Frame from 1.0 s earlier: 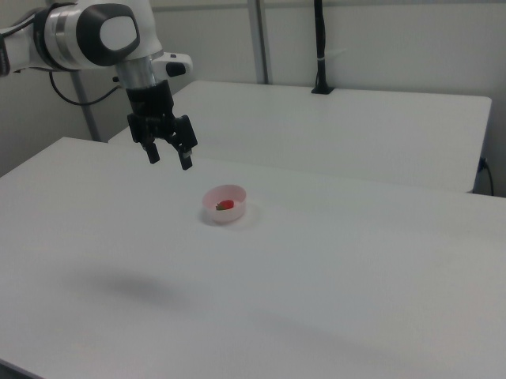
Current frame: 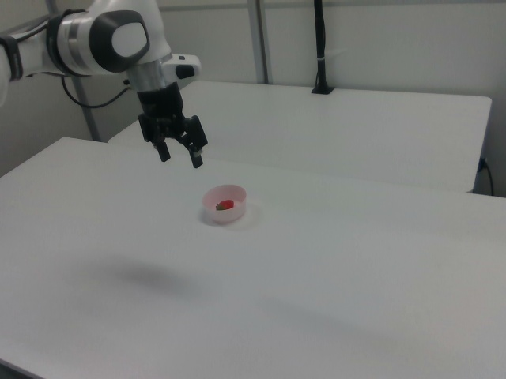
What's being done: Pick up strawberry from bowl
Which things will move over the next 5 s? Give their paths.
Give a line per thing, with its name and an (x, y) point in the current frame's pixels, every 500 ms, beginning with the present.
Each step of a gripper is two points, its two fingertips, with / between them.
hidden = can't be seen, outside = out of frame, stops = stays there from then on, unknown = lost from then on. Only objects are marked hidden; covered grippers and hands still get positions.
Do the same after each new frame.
red strawberry: (225, 205) (225, 205) (225, 205) (225, 205) (225, 206) (224, 206) (223, 206) (233, 202) (245, 196) (275, 232) (292, 253)
gripper: (198, 166)/(169, 161) (224, 172)/(195, 166) (234, 182)/(210, 173) (234, 195)/(213, 187) (232, 205)/(212, 197) (236, 212)/(217, 206) (234, 215)/(222, 212) (234, 203)/(222, 200) (246, 193)/(233, 192) (292, 234)/(276, 234) (307, 256)/(282, 256)

